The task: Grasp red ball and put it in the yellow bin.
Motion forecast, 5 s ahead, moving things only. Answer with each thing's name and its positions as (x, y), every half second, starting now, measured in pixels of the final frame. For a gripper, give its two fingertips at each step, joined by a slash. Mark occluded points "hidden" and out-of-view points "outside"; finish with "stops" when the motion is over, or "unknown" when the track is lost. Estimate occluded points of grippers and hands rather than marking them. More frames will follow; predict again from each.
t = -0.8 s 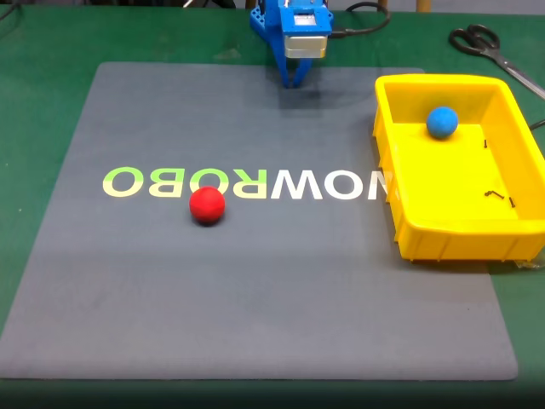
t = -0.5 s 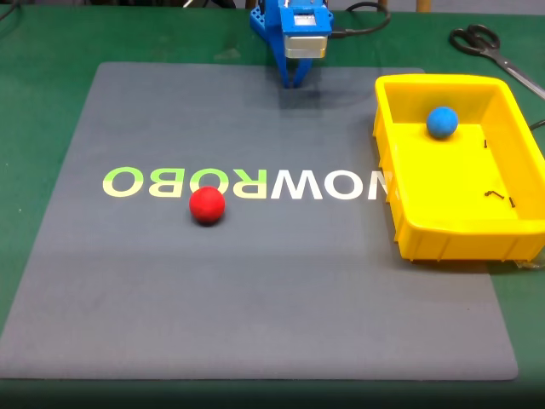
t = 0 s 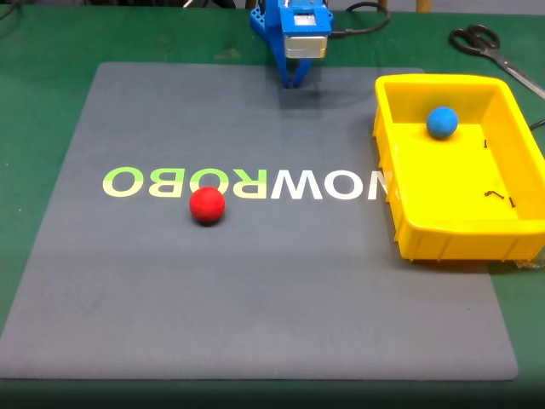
red ball: (207, 204) (207, 204) (207, 204) (207, 204) (207, 204) (207, 204) (207, 204) (207, 204) (207, 204) (203, 191) (198, 175)
blue gripper: (286, 87)/(295, 86) (284, 87)/(318, 86) (270, 74)/(326, 76) (236, 63)/(302, 71) (198, 95)/(266, 105) (176, 152)/(242, 163) (165, 186)/(231, 198) (173, 195)/(235, 208) (180, 205)/(239, 218) (181, 196)/(230, 209) (180, 182)/(218, 195)

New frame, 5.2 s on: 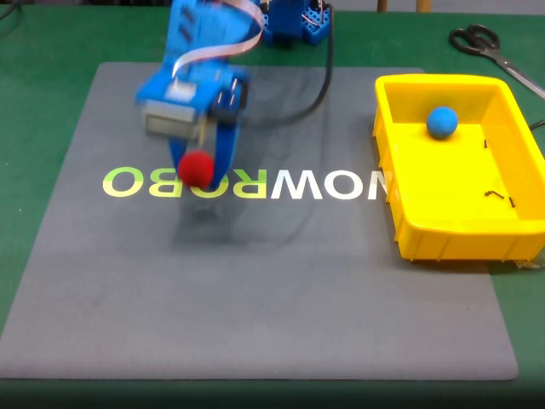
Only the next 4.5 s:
red ball: (196, 169) (392, 52) (459, 62) (489, 124) (510, 216) (516, 226) (519, 232) stops
blue gripper: (180, 176)/(213, 189) (376, 70)/(412, 67) (444, 83)/(478, 73) (465, 106)/(503, 91) (462, 101)/(516, 81) outside outside (278, 85)/(286, 84) stops

